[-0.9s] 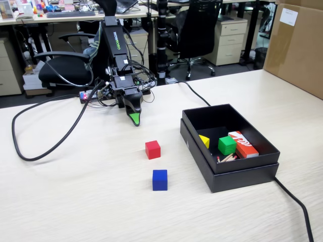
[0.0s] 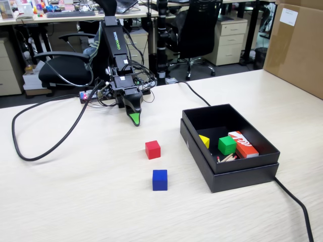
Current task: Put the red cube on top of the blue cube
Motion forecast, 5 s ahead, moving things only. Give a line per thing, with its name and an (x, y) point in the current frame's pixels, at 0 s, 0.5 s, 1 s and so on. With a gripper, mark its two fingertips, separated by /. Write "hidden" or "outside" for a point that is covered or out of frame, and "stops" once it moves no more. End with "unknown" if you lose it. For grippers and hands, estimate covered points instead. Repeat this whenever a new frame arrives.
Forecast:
red cube: (153, 150) (153, 150) (153, 150) (153, 150) (153, 150) (153, 150) (153, 150) (153, 150) (153, 150) (151, 148) (154, 134)
black robot gripper: (137, 126)/(138, 113) (137, 126)/(138, 113) (137, 126)/(138, 113) (137, 126)/(138, 113) (140, 121)/(143, 115) (143, 119)/(149, 121) (147, 133)/(155, 141) (150, 144)/(156, 154) (151, 148)/(155, 158) (150, 147)/(153, 157) (153, 134)/(155, 144)

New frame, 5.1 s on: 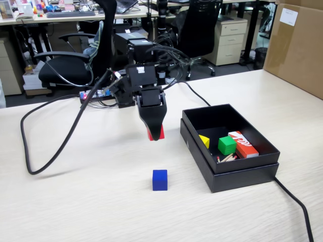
red cube: (155, 131) (159, 154) (161, 162) (162, 167) (163, 171) stops
black robot gripper: (154, 131)/(156, 140) (158, 153)/(160, 164) (158, 161)/(161, 171) (157, 165)/(161, 173) (157, 168)/(161, 176) (150, 148)/(155, 152) (142, 128)/(148, 128) (138, 118)/(143, 115) (137, 123)/(140, 116) stops

